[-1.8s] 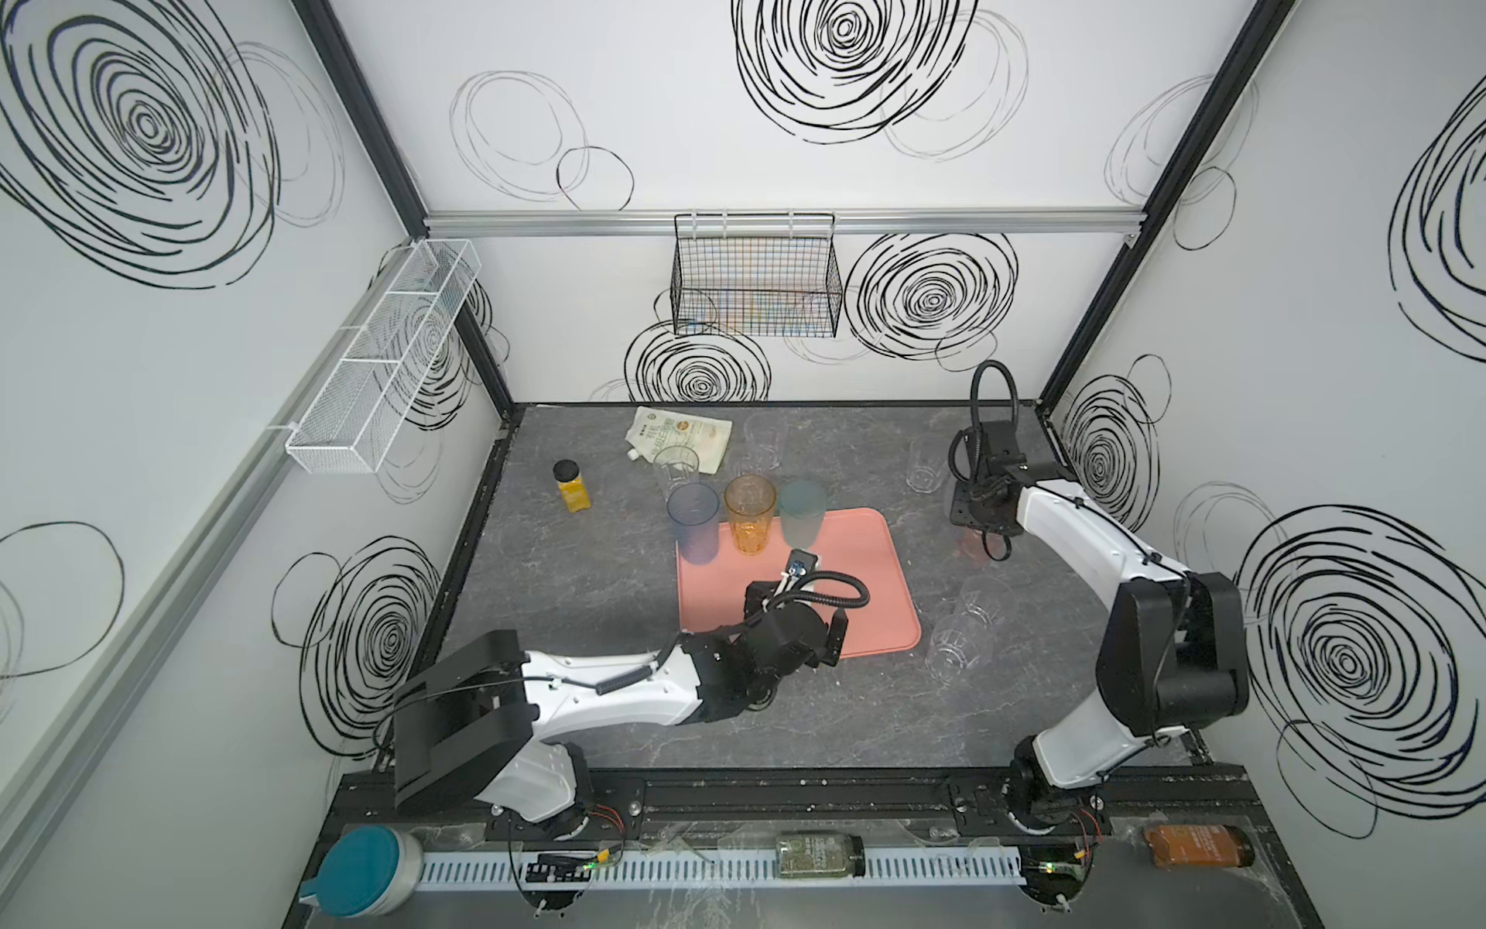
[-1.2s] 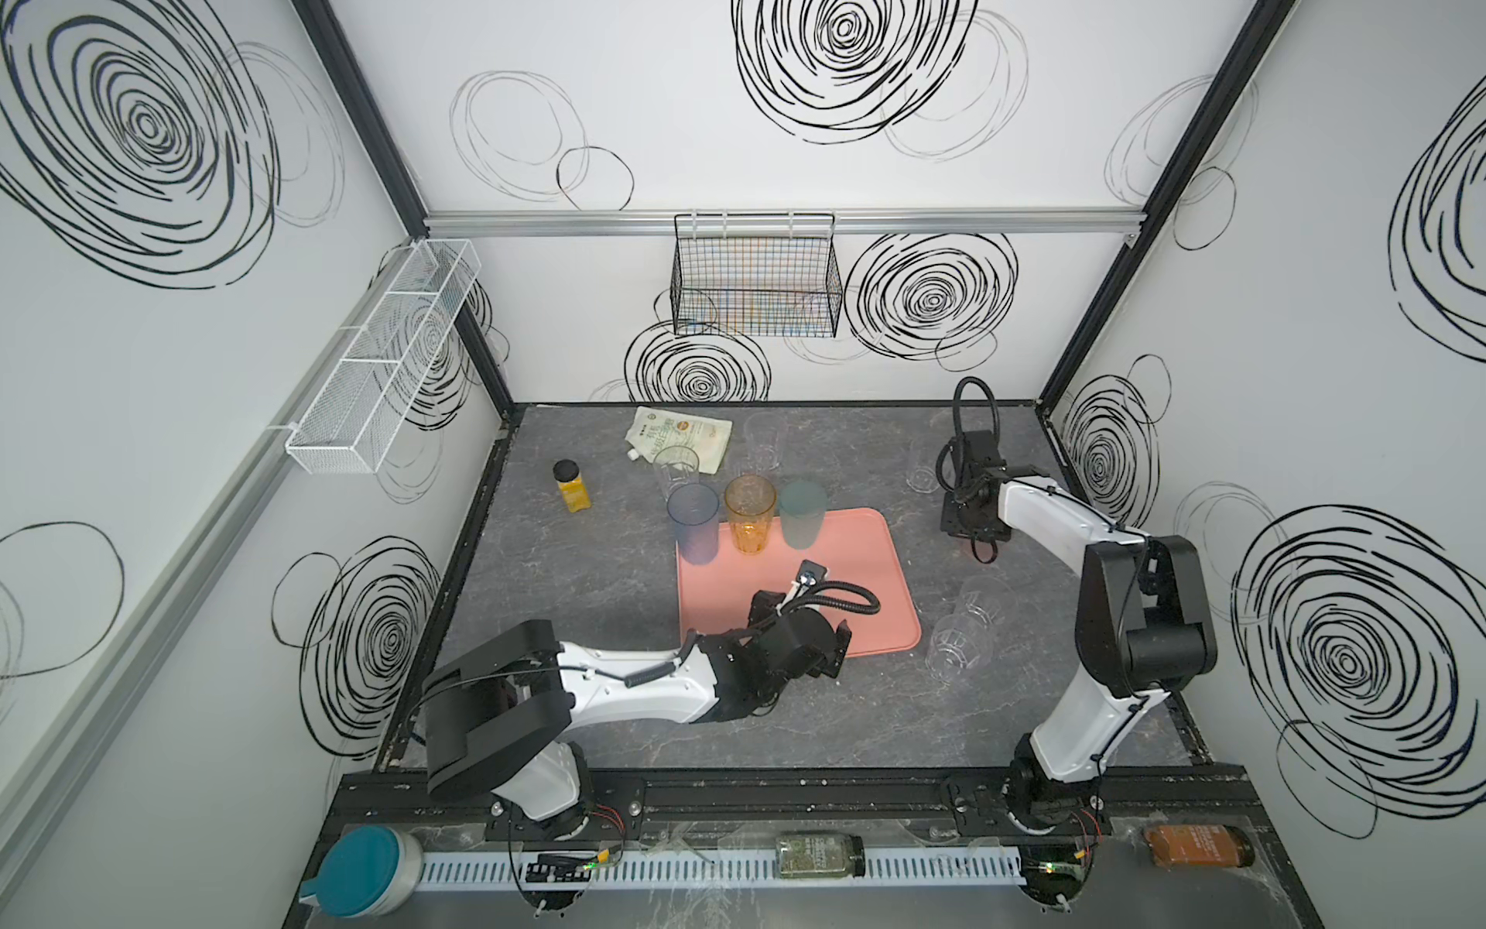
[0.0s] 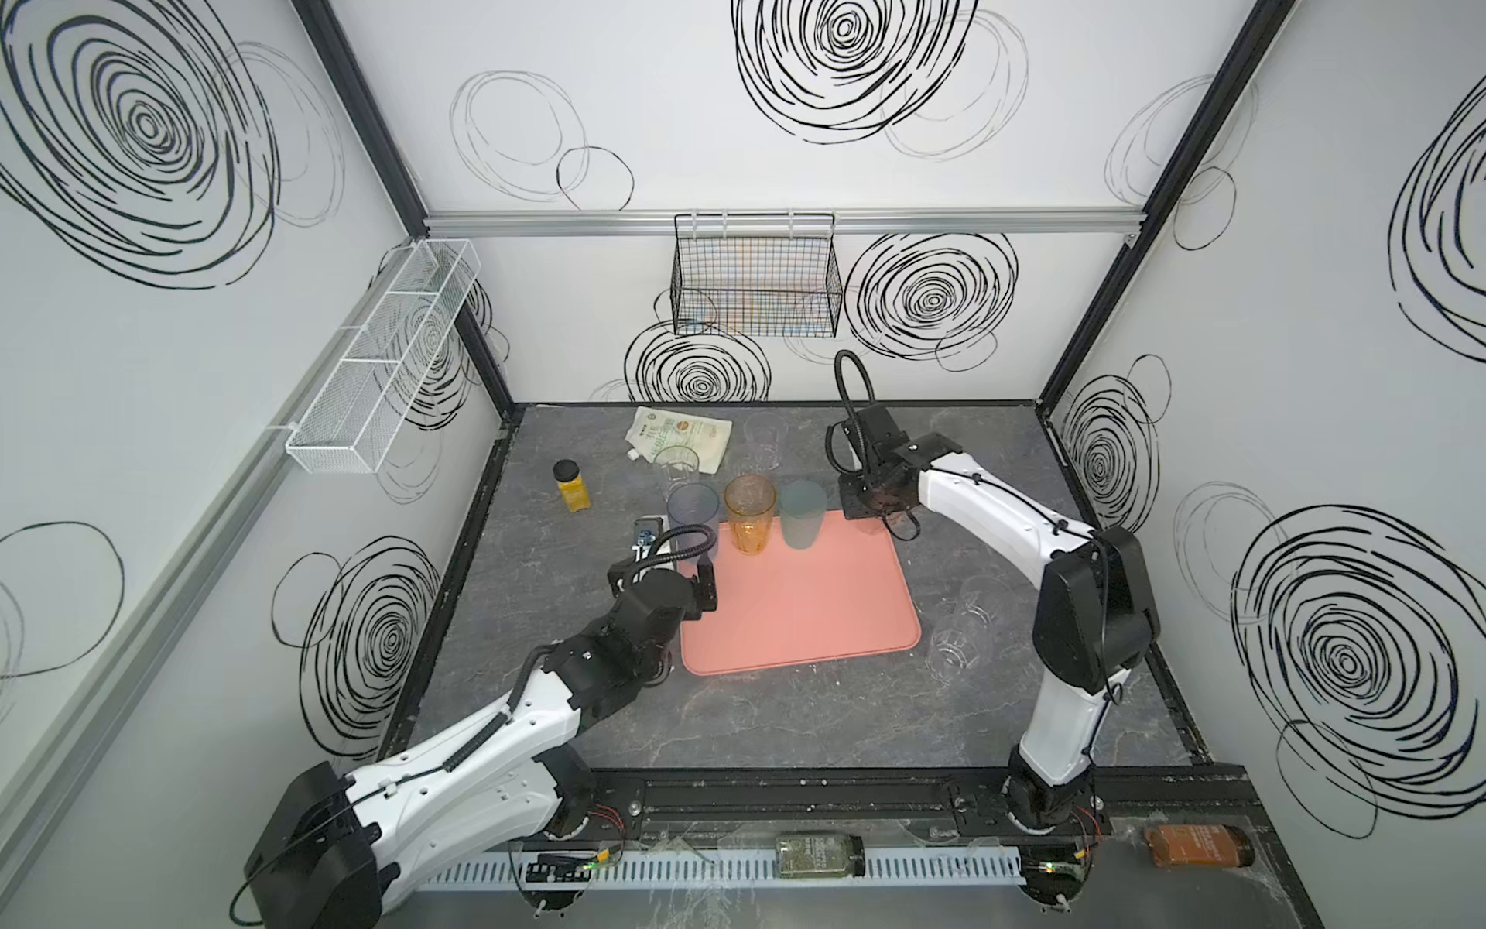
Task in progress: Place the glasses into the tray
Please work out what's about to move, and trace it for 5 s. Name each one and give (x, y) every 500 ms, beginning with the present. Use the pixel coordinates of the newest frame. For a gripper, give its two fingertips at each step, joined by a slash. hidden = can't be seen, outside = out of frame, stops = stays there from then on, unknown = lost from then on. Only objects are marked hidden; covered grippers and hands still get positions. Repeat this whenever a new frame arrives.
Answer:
clear glass: (950, 646) (950, 646) (950, 646) (950, 646) (950, 646) (950, 646) (950, 646) (950, 646) (948, 647) (941, 650) (841, 620)
robot's left gripper: (644, 556)/(704, 553) (636, 562)/(694, 559) (674, 563)/(732, 574) (682, 565)/(740, 577) (683, 567)/(740, 578) (671, 564)/(731, 571) (666, 555)/(721, 561) (720, 615)/(778, 640) (734, 627)/(791, 655) (729, 630)/(786, 659) (700, 607)/(758, 626)
robot's right gripper: (854, 505)/(855, 505) (846, 513)/(847, 513) (845, 513)/(846, 513) (838, 516)/(839, 516) (831, 512)/(841, 510) (842, 493)/(859, 491) (890, 566)/(913, 564) (904, 616)/(932, 616) (921, 649)/(943, 649) (924, 652)/(927, 652) (858, 606)/(860, 605)

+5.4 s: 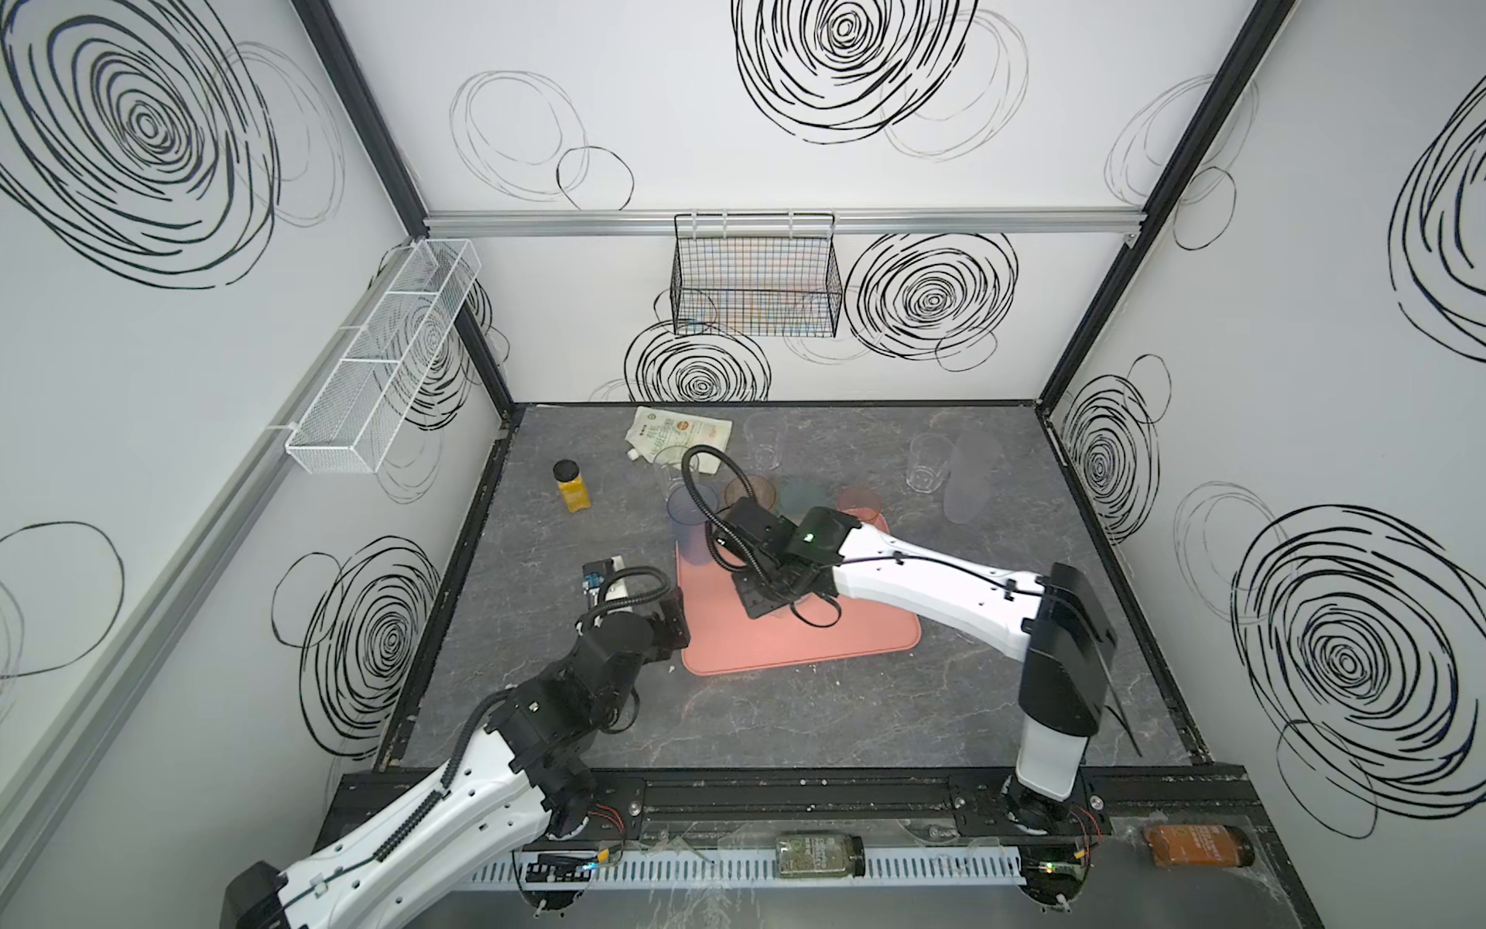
clear glass: (757, 595) (712, 590) (704, 580) (703, 575) (708, 574) (707, 573) (703, 569) (703, 569) hidden hidden (698, 563)
robot's left gripper: (622, 605)/(678, 593) (585, 625)/(637, 602) (582, 624)/(636, 601) (580, 620)/(636, 598) (646, 603)/(706, 602) (738, 570)/(792, 584) (734, 559)/(784, 576) (716, 560)/(759, 573) (696, 563)/(732, 573) (688, 559)/(720, 567) (759, 565)/(791, 577)
robot's right gripper: (754, 595)/(756, 594) (685, 594)/(687, 593) (683, 586)/(690, 582) (670, 569)/(692, 558) (775, 539)/(800, 533) (858, 550)/(882, 549) (857, 567)/(879, 567) (853, 571)/(875, 571) (847, 573)/(869, 572) stops

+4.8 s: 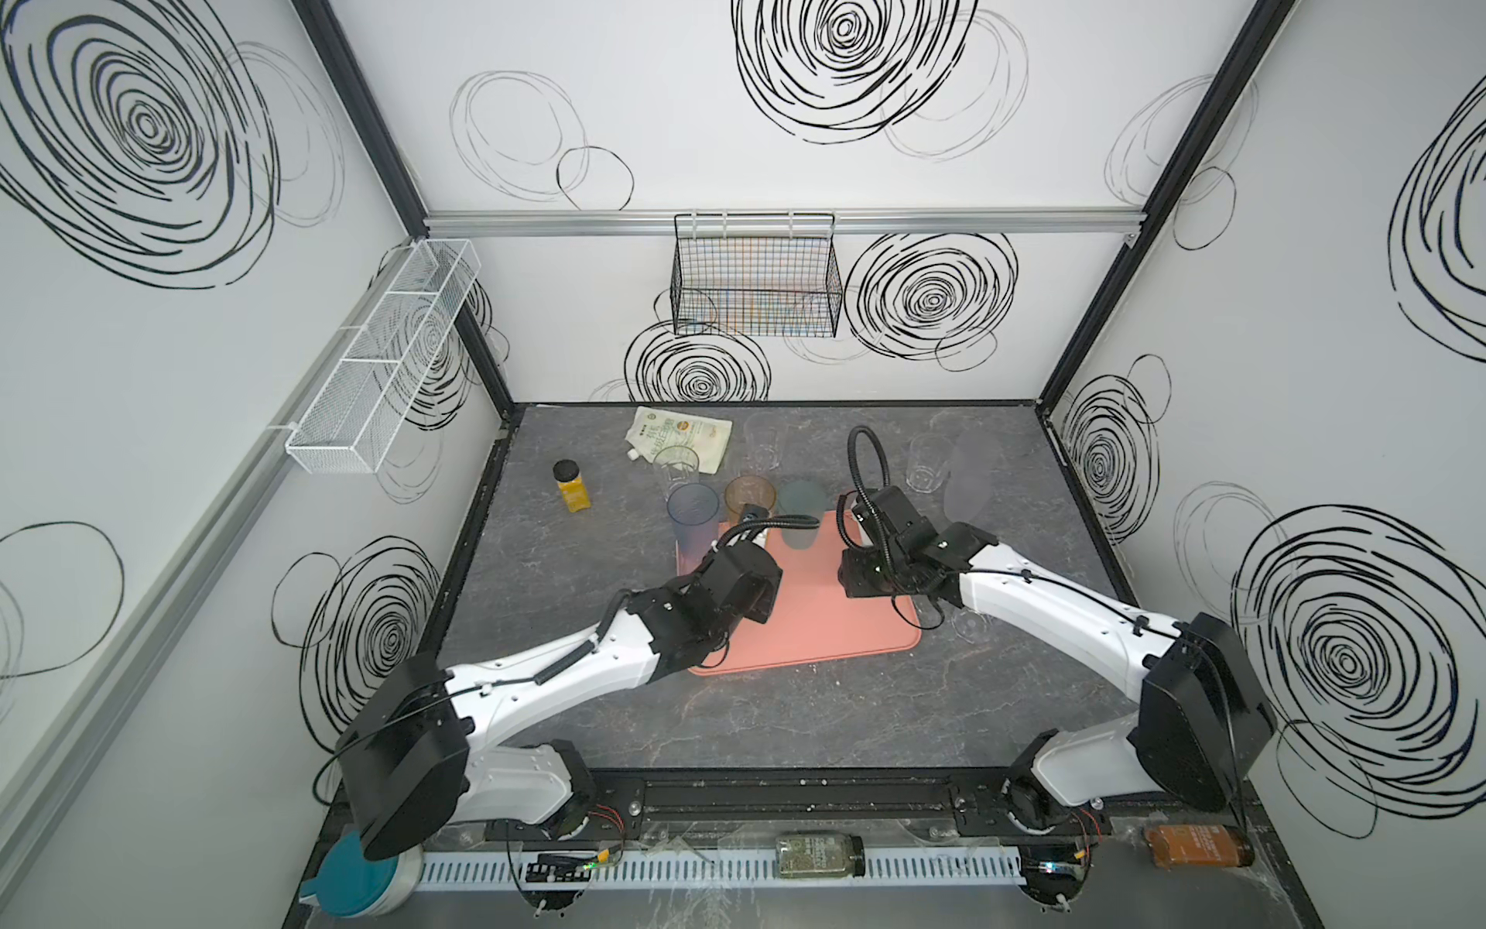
clear glass: (975, 608) (975, 608) (975, 608) (975, 608) (975, 608) (975, 608) (974, 607) (937, 602) (847, 590) (757, 578) (754, 577)
robot's left gripper: (740, 555)/(774, 566) (744, 560)/(776, 570) (734, 557)/(768, 567) (753, 570)/(801, 589) (681, 590)/(740, 603) (661, 596)/(720, 603) (670, 602)/(728, 611) (672, 602)/(731, 611) (613, 577)/(674, 570) stops
robot's right gripper: (836, 578)/(858, 578) (842, 582)/(864, 582) (843, 582)/(865, 582) (905, 551)/(930, 554) (957, 592)/(977, 596) (955, 600)/(966, 602) (947, 594)/(964, 598) (937, 578)/(939, 578) (790, 591)/(793, 591) (741, 588)/(743, 587) (735, 582)/(737, 580)

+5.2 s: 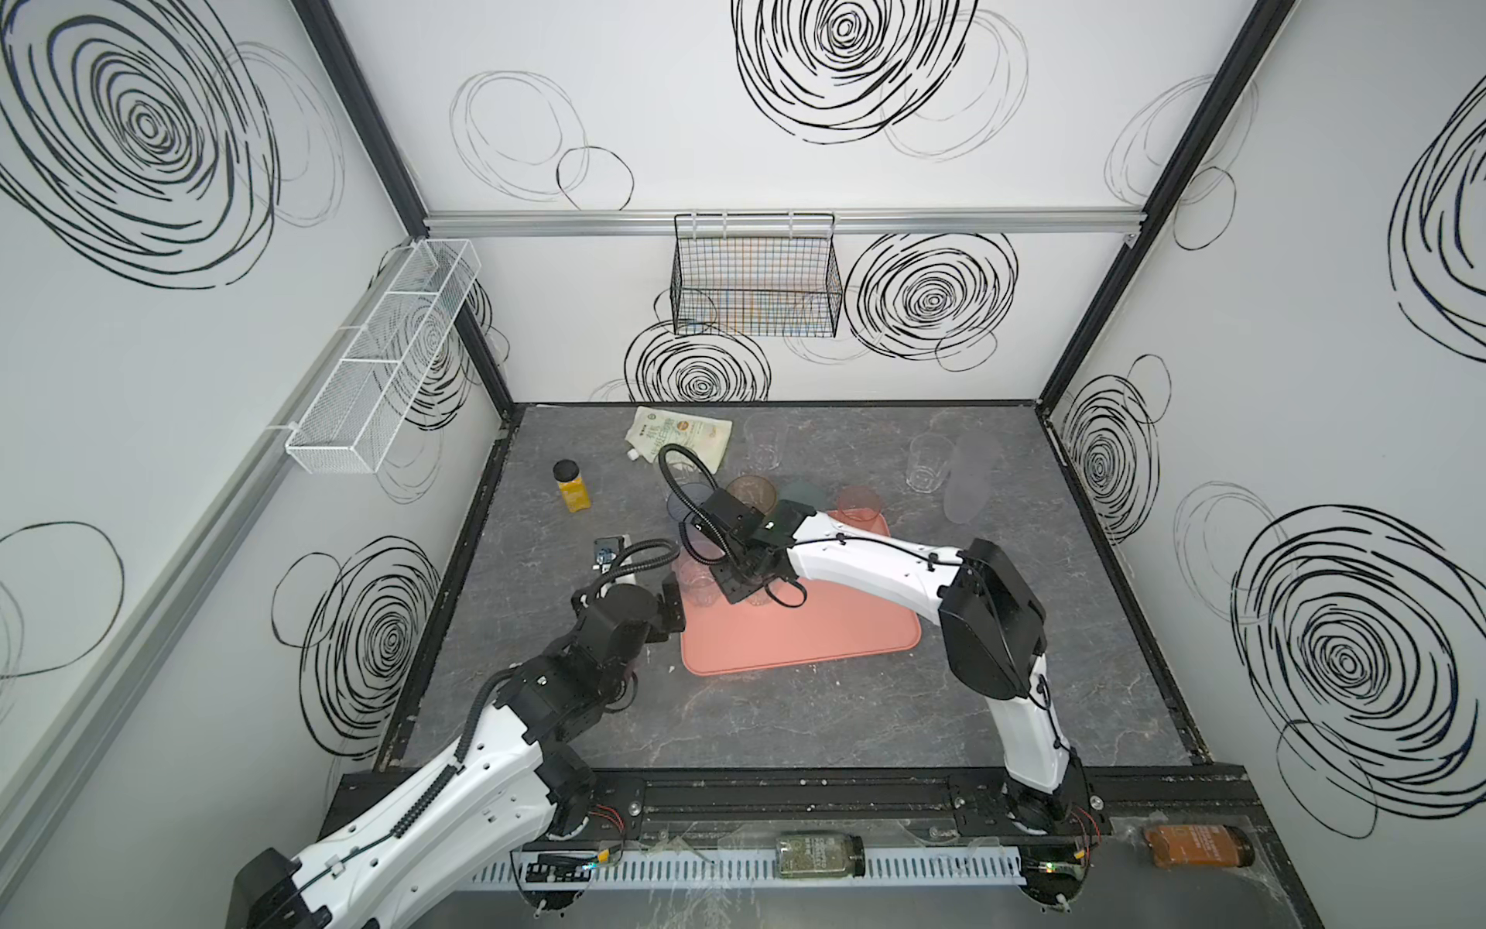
clear glass: (924, 469) (924, 469) (924, 469) (924, 469) (924, 469) (924, 469) (917, 468) (886, 492) (832, 566) (814, 570) (813, 567)
robot's left gripper: (611, 583)/(672, 577) (627, 578)/(692, 580) (674, 584)/(736, 599) (593, 575)/(652, 565) (611, 575)/(667, 565) (644, 580)/(700, 578) (650, 581)/(707, 579) (669, 590)/(727, 593) (687, 614)/(746, 621) stops
robot's right gripper: (729, 584)/(745, 574) (778, 541)/(801, 535) (839, 542)/(861, 543) (918, 454)/(942, 464) (904, 428)/(927, 436) (893, 445)/(908, 448) (893, 443)/(894, 444) (879, 478)/(881, 478) (823, 564)/(824, 563) (798, 577)/(800, 576) (793, 568)/(796, 567)

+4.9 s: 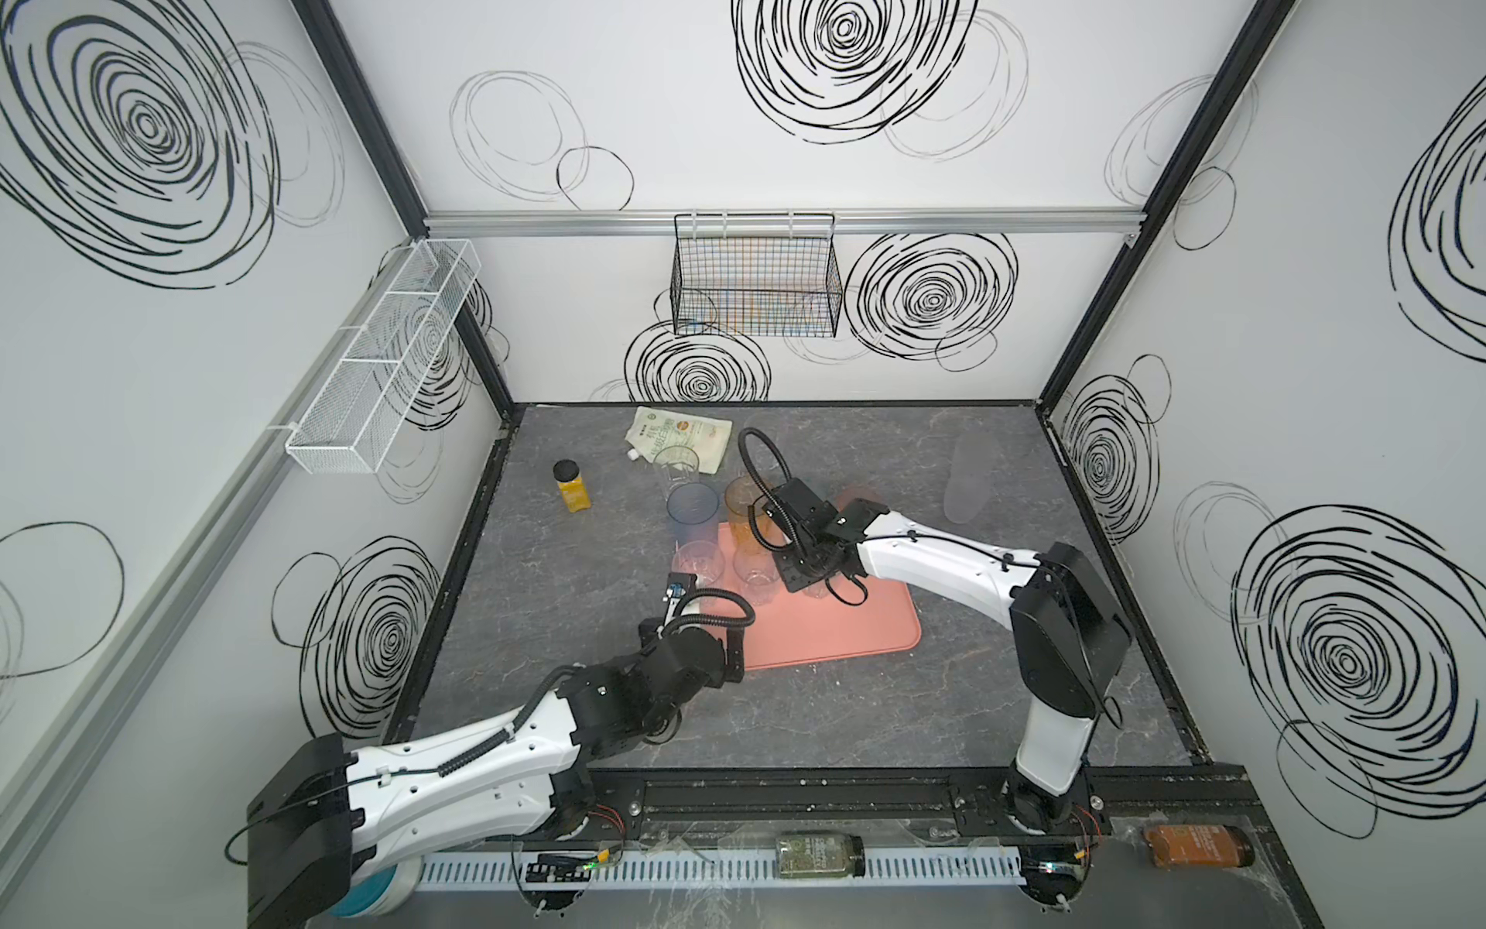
clear glass: (678, 471) (678, 471) (678, 471) (678, 471) (678, 471) (678, 471) (678, 468) (689, 457) (722, 440) (813, 509) (864, 543)
robot's left gripper: (682, 619)/(742, 625) (682, 619)/(741, 625) (666, 584)/(725, 590) (602, 494)/(662, 488) (637, 443)/(681, 441) (638, 459)/(668, 458) (655, 460)/(664, 459) (653, 456)/(655, 456) (655, 409)/(657, 409) (816, 524)/(818, 525) (852, 518)/(854, 518)
robot's right gripper: (794, 568)/(796, 567) (788, 564)/(802, 559) (829, 515)/(848, 512) (866, 503)/(885, 503) (861, 513)/(880, 513) (857, 515)/(875, 515) (854, 517)/(873, 517) (852, 517)/(870, 517) (866, 519)/(884, 520) (912, 520)/(932, 526) (883, 525)/(905, 530)

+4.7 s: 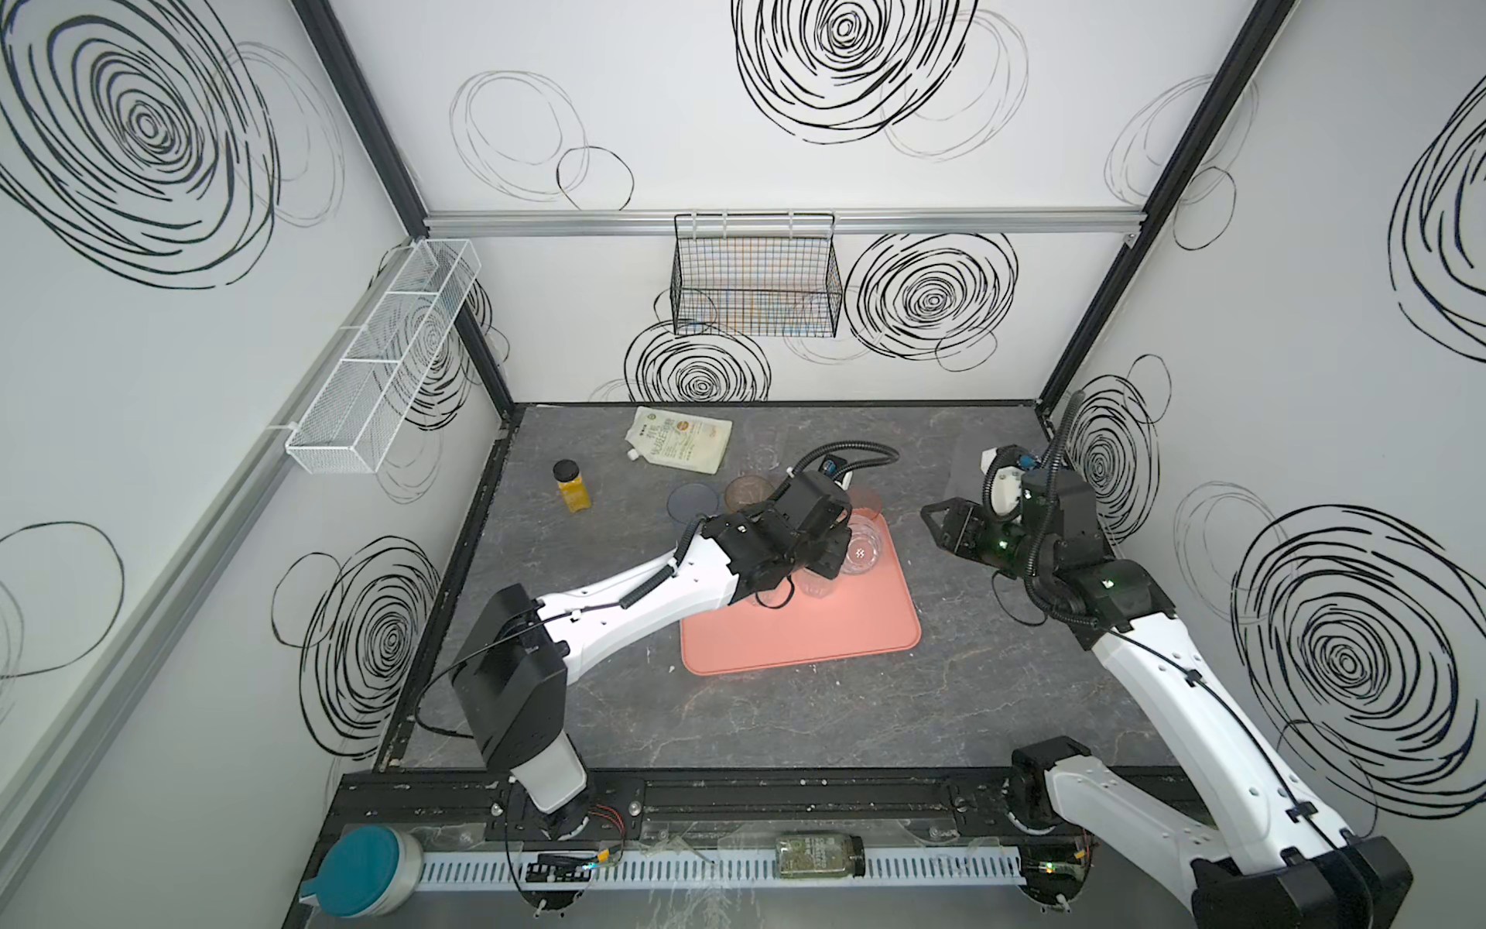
clear glass: (854, 546) (871, 541) (877, 536) (888, 536) (880, 549) stops
robot's left gripper: (832, 530)/(834, 531) (852, 520)/(854, 521) (861, 520)/(864, 521) (808, 482)/(838, 488) (654, 520)/(699, 523) (628, 530)/(676, 529) (631, 532)/(678, 531) (605, 534)/(664, 529) (598, 567)/(651, 553) (608, 583)/(658, 564) (610, 583)/(659, 564)
robot's right gripper: (917, 512)/(938, 520) (875, 529)/(898, 534) (897, 530)/(904, 531) (910, 532)/(912, 533) (903, 544)/(905, 544) (892, 551)/(893, 551) (884, 554)/(898, 554) (885, 506)/(909, 506) (841, 453)/(865, 461) (782, 431)/(804, 439) (772, 425)/(788, 431)

